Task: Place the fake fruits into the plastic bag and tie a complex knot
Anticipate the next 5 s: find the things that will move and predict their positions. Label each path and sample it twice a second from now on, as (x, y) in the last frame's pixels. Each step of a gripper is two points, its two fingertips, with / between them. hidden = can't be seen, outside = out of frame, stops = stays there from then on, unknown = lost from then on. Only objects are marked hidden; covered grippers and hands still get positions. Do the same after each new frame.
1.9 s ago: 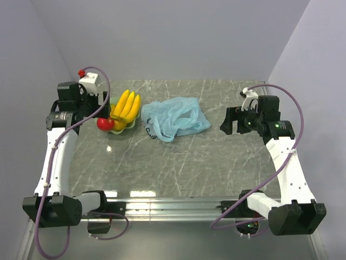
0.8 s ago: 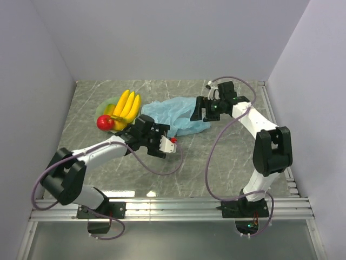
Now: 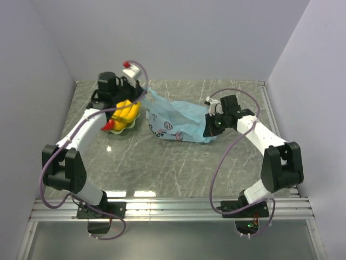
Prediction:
light blue plastic bag: (178, 120) (178, 129) (179, 133) (180, 133) (182, 137) (186, 134) (194, 133) (197, 133) stops
yellow banana bunch: (126, 107) (126, 107) (126, 107) (126, 107) (126, 107) (126, 107) (126, 107) (126, 107) (127, 106) (129, 102) (144, 83)
robot's left gripper: (148, 92)/(148, 92) (151, 92)/(151, 92) (164, 98)/(164, 98) (166, 100)/(166, 100) (163, 94)/(163, 94) (162, 94)/(166, 91) (116, 79)/(129, 86) (110, 107)/(115, 125) (120, 114)/(120, 130) (120, 114)/(120, 118) (135, 88)/(136, 92)
robot's right gripper: (204, 135)/(204, 135) (207, 144)/(218, 135) (197, 122)/(210, 112) (177, 129)/(187, 116) (185, 126)/(185, 126) (194, 124)/(194, 124) (202, 123)/(202, 123) (203, 123)/(203, 123) stops

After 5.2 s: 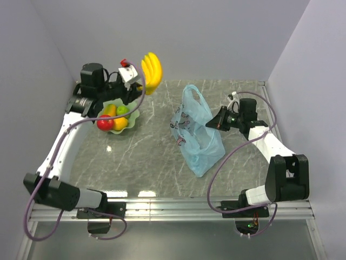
light blue plastic bag: (197, 133) (196, 132) (197, 132) (194, 133) (190, 136) stops
yellow banana bunch: (151, 74) (180, 119) (187, 126) (188, 128) (190, 129) (190, 134) stops
red apple: (105, 123) hidden (105, 123) (105, 123) (105, 123) (105, 123) hidden (105, 123) (105, 123) (107, 123) (122, 110)
robot's left gripper: (143, 88)/(145, 92) (173, 120)/(174, 121) (186, 123)/(187, 123) (174, 126)/(177, 127) (190, 131)/(192, 133) (168, 140)/(181, 152) (143, 102)/(159, 111) (94, 109)/(112, 113) (97, 114)/(114, 118) (99, 123)/(114, 127) (119, 106)/(132, 111)
robot's right gripper: (206, 125)/(206, 125) (204, 122)/(204, 122) (204, 123)/(204, 123) (207, 127)/(207, 127) (197, 134)/(197, 134) (202, 134)/(202, 134) (204, 136)/(204, 136) (206, 138)/(206, 138) stops

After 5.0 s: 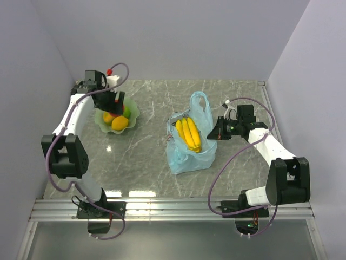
red apple: (116, 109) (193, 122) (193, 137) (194, 137) (194, 136) (194, 136) (194, 136) hidden (197, 138) stops
yellow-green mango: (110, 114) (110, 114) (110, 114) (110, 114) (110, 114) (108, 110) (151, 96) (195, 124) (204, 153) (208, 160) (206, 160)
robot's left gripper: (110, 109)/(123, 113) (186, 118)/(193, 128) (180, 115)/(190, 125) (107, 98)/(122, 100) (102, 109)/(115, 111) (104, 115)/(115, 116) (126, 81)/(137, 86) (200, 124)/(206, 133) (199, 154)/(205, 163) (190, 132)/(198, 144) (117, 105)/(133, 107)
robot's right gripper: (207, 137)/(207, 137) (211, 134)/(211, 134) (212, 134)/(212, 134) (211, 134)/(211, 134) (211, 134)/(211, 134) (212, 134)/(212, 134) (211, 134)/(211, 134) (211, 134)/(211, 134) (214, 132)/(214, 132) (213, 139)/(213, 139) (211, 140)/(211, 140)

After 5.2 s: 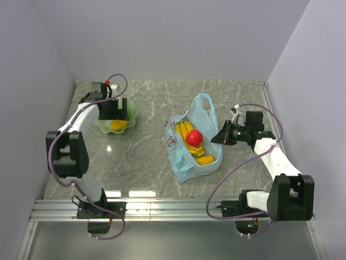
round green fruit: (123, 112) (123, 112) (123, 112) (145, 102) (188, 121) (206, 150) (209, 147) stops
orange-yellow lemon: (119, 123) (119, 123) (119, 123) (119, 123) (119, 123) (119, 123) (119, 123) (119, 123) (119, 121) (141, 111) (194, 111)
robot's left gripper: (111, 119)/(128, 119) (114, 108)/(129, 108) (117, 113)/(129, 113) (129, 92)/(139, 95) (197, 123)/(202, 130) (184, 116)/(194, 125) (107, 108)/(124, 110) (108, 124)/(124, 124) (111, 124)/(124, 126) (125, 102)/(135, 105) (195, 105)/(200, 114)

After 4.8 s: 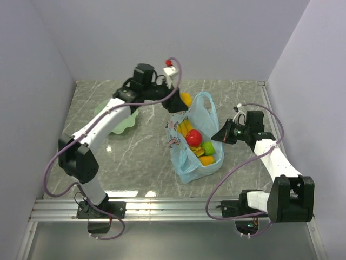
light blue plastic bag: (196, 139) (197, 138) (192, 143) (188, 146) (187, 142) (186, 139) (186, 134) (186, 128) (187, 126) (187, 124) (181, 130)
yellow banana bunch: (190, 138) (190, 138) (187, 137) (184, 137) (184, 138) (184, 138) (188, 133) (193, 127) (194, 127) (195, 128) (189, 137)
red apple: (194, 138) (194, 139) (183, 145) (173, 149) (171, 150) (170, 146) (175, 133) (181, 118) (181, 118) (179, 120) (167, 130)
yellow-green mango: (206, 160) (205, 159) (197, 163) (191, 166) (191, 165) (189, 163) (182, 152) (174, 139) (174, 138) (175, 139) (171, 151)
round green fruit: (208, 148) (208, 147) (205, 149) (201, 151) (201, 150) (201, 150) (197, 148) (193, 145) (193, 144) (193, 144) (191, 154)
orange-yellow lemon: (184, 101) (212, 131) (208, 149) (204, 163) (204, 163) (202, 163) (191, 157) (179, 149) (179, 148) (178, 148) (175, 155)
robot's left gripper: (181, 98)/(187, 107) (210, 130)/(214, 139) (192, 143)/(201, 152) (174, 119)/(181, 131) (149, 130)/(162, 135) (158, 137)/(159, 137) (170, 97)/(177, 100) (137, 106)/(150, 105) (151, 122)/(160, 118) (152, 93)/(152, 93) (137, 95)/(137, 95)
robot's right gripper: (212, 138)/(212, 138) (217, 132)/(217, 132) (219, 137)/(219, 137) (205, 143)/(212, 143) (198, 112)/(209, 109) (197, 108)/(197, 108) (208, 128)/(208, 128) (210, 128)/(210, 128) (211, 127)/(211, 127) (219, 106)/(219, 106) (222, 108)/(222, 108)

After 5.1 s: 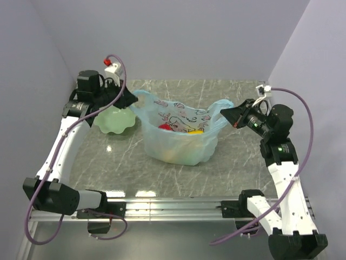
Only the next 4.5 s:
light blue plastic bag: (181, 131) (181, 131) (182, 132) (181, 133) (181, 135) (181, 137) (181, 139) (179, 141) stops
yellow banana bunch: (189, 139) (188, 139) (188, 139) (187, 140) (185, 140) (185, 141) (184, 143) stops
red apple: (165, 131) (167, 131) (166, 131) (166, 134) (165, 137) (165, 138) (164, 139) stops
robot's left gripper: (137, 98)/(137, 98) (126, 64)/(142, 76) (181, 91)/(188, 107) (188, 117)/(188, 117) (190, 135)/(191, 140) (192, 133)/(196, 139) (187, 142)/(189, 146) (181, 145)/(181, 145) (182, 147)/(182, 147) (182, 147)/(182, 149)
robot's right gripper: (221, 110)/(221, 110) (220, 112)/(220, 112) (221, 112)/(221, 112) (224, 106)/(224, 106) (221, 101)/(221, 101) (220, 102)/(220, 102) (218, 102)/(218, 102) (210, 112)/(220, 110) (198, 121)/(205, 115) (194, 127)/(194, 127)

